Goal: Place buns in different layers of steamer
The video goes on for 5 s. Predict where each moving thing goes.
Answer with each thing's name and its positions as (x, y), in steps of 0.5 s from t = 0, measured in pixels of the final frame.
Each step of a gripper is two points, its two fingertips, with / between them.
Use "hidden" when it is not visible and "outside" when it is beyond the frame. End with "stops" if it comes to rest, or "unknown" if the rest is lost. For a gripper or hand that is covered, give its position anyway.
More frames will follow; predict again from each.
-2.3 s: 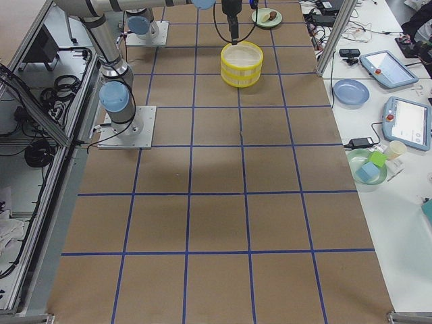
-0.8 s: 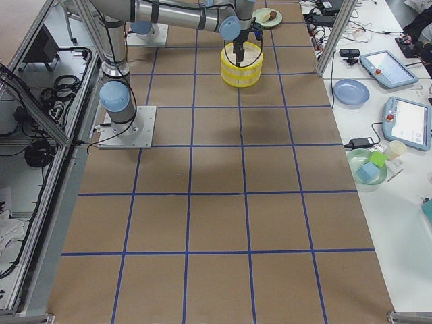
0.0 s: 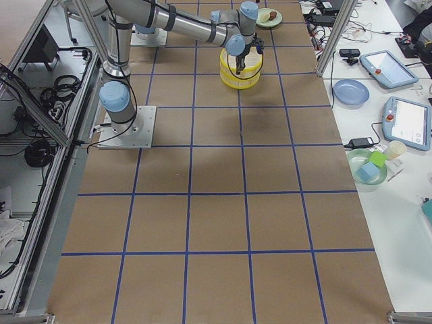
yellow upper steamer layer: (241, 61) (237, 62) (232, 62) (228, 63) stops
right gripper: outside outside outside (270, 20)/(267, 14) (270, 20)/(267, 14) (271, 21)/(267, 15) (271, 22)/(267, 17) (261, 36)/(258, 32) (251, 51)/(248, 47) stops

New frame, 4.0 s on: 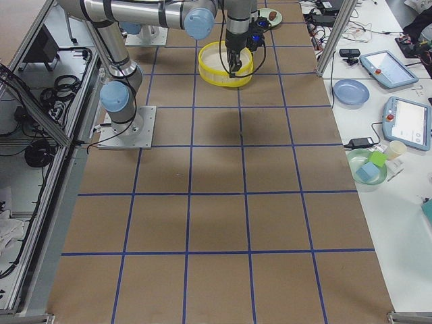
yellow upper steamer layer: (225, 62) (225, 61) (225, 60) (227, 59) (233, 56) (237, 56) (235, 60) stops
left gripper: (232, 77)/(232, 74) (232, 76)/(232, 74) (232, 75)/(232, 73) (233, 74)/(233, 71) (238, 71)/(238, 68) (241, 69)/(241, 66) (239, 72)/(239, 69) stops
right gripper: (251, 51)/(248, 47) (251, 51)/(248, 46) (252, 51)/(248, 46) (254, 47)/(250, 42) (261, 30)/(259, 25) (267, 19)/(265, 13) (269, 19)/(267, 13) (270, 18)/(268, 13) (270, 18)/(269, 12) stops

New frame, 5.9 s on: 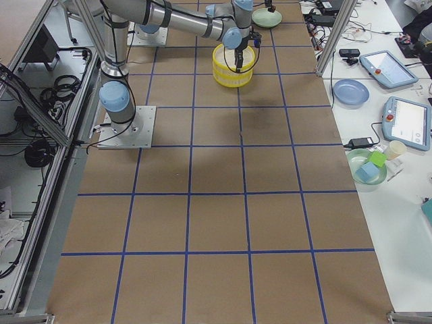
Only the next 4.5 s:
brown bun: (271, 9) (271, 11) (271, 13) hidden hidden hidden (231, 60) (232, 64) stops
left gripper: (238, 72)/(238, 68) (237, 60)/(237, 56) (236, 48)/(236, 44) stops
right gripper: (272, 11)/(270, 7) (271, 13)/(270, 9) (271, 15)/(269, 11) (263, 22)/(262, 17) (249, 33)/(247, 28) (238, 43)/(235, 38) (234, 43)/(231, 37) (235, 36)/(232, 30) outside outside

